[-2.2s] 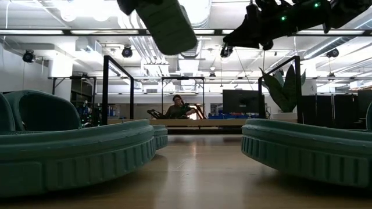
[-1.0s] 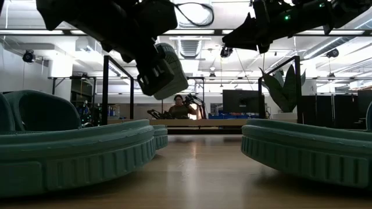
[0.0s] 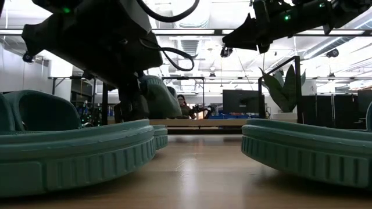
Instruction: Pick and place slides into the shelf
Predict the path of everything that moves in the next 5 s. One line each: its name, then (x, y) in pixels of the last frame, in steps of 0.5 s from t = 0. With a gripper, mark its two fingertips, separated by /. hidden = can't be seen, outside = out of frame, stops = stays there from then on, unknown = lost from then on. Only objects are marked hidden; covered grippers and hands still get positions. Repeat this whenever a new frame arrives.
green slide sandal: (157, 98) (154, 106) (146, 102) (145, 104) (144, 106) (144, 106) (144, 106) (144, 106) (144, 106) (144, 106) (143, 103)
robot's left gripper: (152, 88)/(153, 94) (149, 103)/(150, 112) (141, 95)/(140, 101) (139, 101)/(137, 105) (135, 102)/(127, 102) (134, 75)/(124, 66) (152, 60)/(151, 70) (156, 75)/(155, 89) (154, 84)/(153, 96) (154, 91)/(154, 98) (154, 95)/(154, 96)
robot's right gripper: (222, 42)/(225, 46) (223, 43)/(225, 47) (223, 44)/(225, 47) (223, 44)/(225, 47) (223, 46)/(225, 49) (224, 46)/(226, 49) (224, 47)/(226, 50) stops

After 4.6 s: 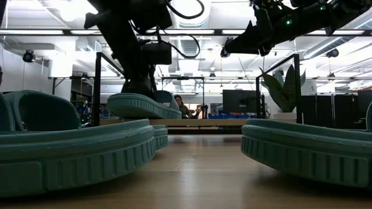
green slide sandal: (144, 106) (143, 102) (137, 100) (134, 98) (133, 98) (134, 101) (135, 105) stops
robot's left gripper: (155, 94)/(155, 99) (154, 94)/(154, 94) (146, 89)/(146, 89) (138, 89)/(138, 89) (138, 87)/(138, 87) (141, 90)/(141, 90) (140, 97)/(140, 98) (142, 100)/(143, 107) (143, 99)/(143, 106) (142, 92)/(142, 97) (142, 86)/(141, 87)

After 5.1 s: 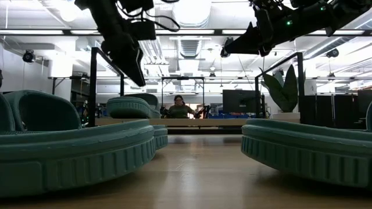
green slide sandal: (314, 151) (314, 151) (314, 151) (314, 151) (314, 151) (314, 151) (314, 151) (314, 152) (312, 157) (305, 154) (288, 149)
robot's left gripper: (143, 83)/(141, 83) (149, 31)/(142, 23) (109, 5)/outside (101, 1)/outside (106, 5)/outside (109, 11)/outside (110, 12)/(99, 0) (112, 19)/(103, 8) (113, 20)/(103, 10) (115, 22)/(106, 12) (117, 31)/(107, 21)
robot's right gripper: (225, 51)/(226, 52) (227, 38)/(228, 39) outside outside outside outside outside outside outside outside outside

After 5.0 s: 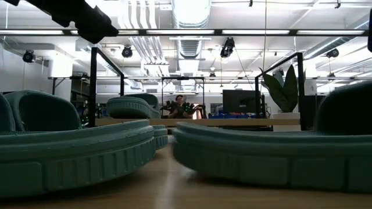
green slide sandal: (288, 149) (281, 145) (282, 71) (270, 7) (258, 2) (257, 2) (256, 3) (254, 3) (252, 2) (245, 3) (220, 10)
robot's left gripper: (117, 31)/(107, 21) (117, 32)/(107, 23) (117, 32)/(107, 23) (133, 13)/(125, 8) outside outside outside outside outside outside (193, 6)/(193, 7)
robot's right gripper: outside outside (335, 9)/(335, 8) outside outside outside outside outside outside outside outside

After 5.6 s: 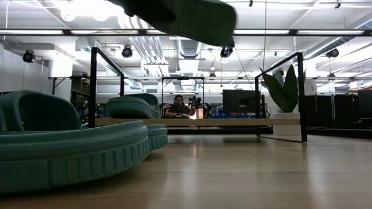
green slide sandal: (191, 17) (195, 25) (194, 40) (195, 39) (197, 31) (201, 23) (205, 20) (205, 17) (203, 14) (208, 16) (228, 3)
robot's left gripper: (168, 15)/(170, 16) (166, 19)/(168, 21) (173, 39)/(174, 41) (170, 43)/(171, 45) (169, 29)/(170, 32) (168, 19)/(169, 22) (171, 14)/(172, 17) (172, 13)/(173, 16) outside/(172, 11) outside outside
robot's right gripper: outside outside outside outside (257, 22)/(256, 2) (244, 33)/(241, 15) (241, 37)/(239, 21) (240, 31)/(240, 29) (239, 28)/(239, 26) (244, 32)/(244, 30) (238, 3)/(237, 2)

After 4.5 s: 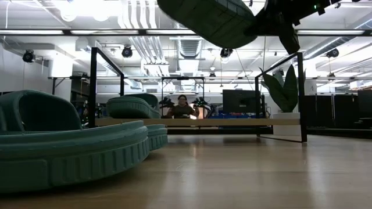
green slide sandal: (208, 16) (228, 3) (213, 10) (205, 20) (203, 24) (201, 27) (200, 29) (198, 30) (193, 31) (184, 34) (175, 37)
robot's right gripper: (244, 32)/(244, 30) (238, 3)/(237, 2) (219, 20)/(218, 19) (213, 42)/(213, 40) (213, 50)/(213, 49) (213, 55)/(213, 54) (214, 59)/(213, 57) (212, 59)/(212, 58) (211, 59)/(210, 57) (212, 64)/(212, 59) (223, 26)/(225, 27)

